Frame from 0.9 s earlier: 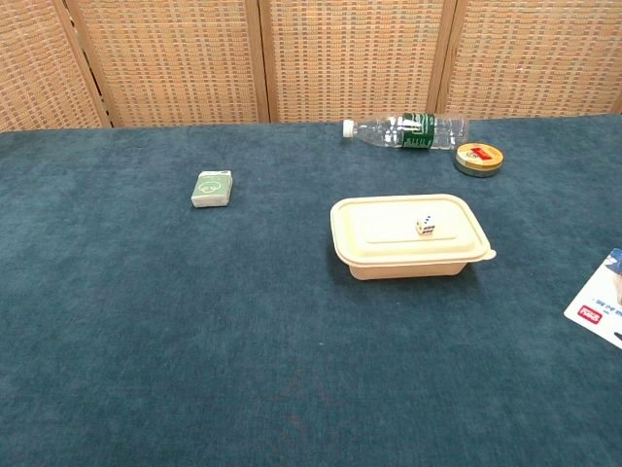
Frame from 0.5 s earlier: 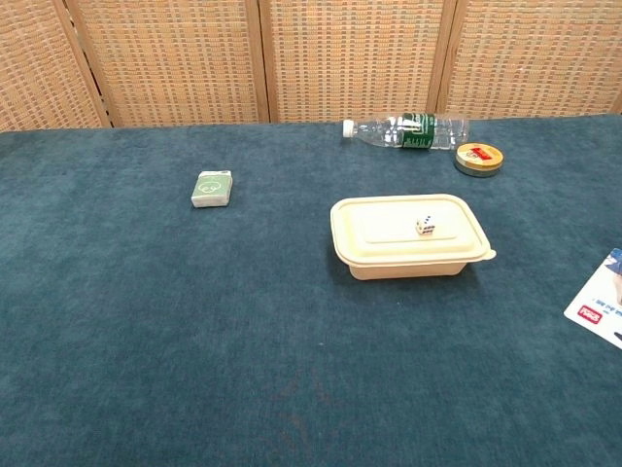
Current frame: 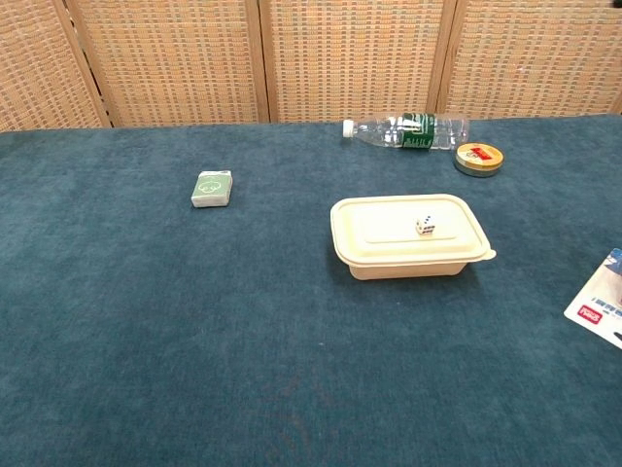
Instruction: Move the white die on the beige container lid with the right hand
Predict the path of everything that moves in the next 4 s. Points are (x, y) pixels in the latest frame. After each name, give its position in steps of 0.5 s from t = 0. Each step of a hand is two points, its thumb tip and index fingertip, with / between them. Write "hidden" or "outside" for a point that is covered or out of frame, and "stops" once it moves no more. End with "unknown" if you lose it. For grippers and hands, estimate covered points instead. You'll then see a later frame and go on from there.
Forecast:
white die: (426, 226) (426, 226) (426, 226) (426, 226) (426, 226) (433, 206) (445, 138) (457, 110) (453, 209)
right robot hand: outside (478, 137)/(458, 112) (416, 196)/(397, 170) (412, 233)/(394, 208) (423, 231)/(409, 215) (429, 212)/(421, 198) (448, 131)/(437, 114) (480, 39)/(455, 0) (490, 45)/(466, 0)

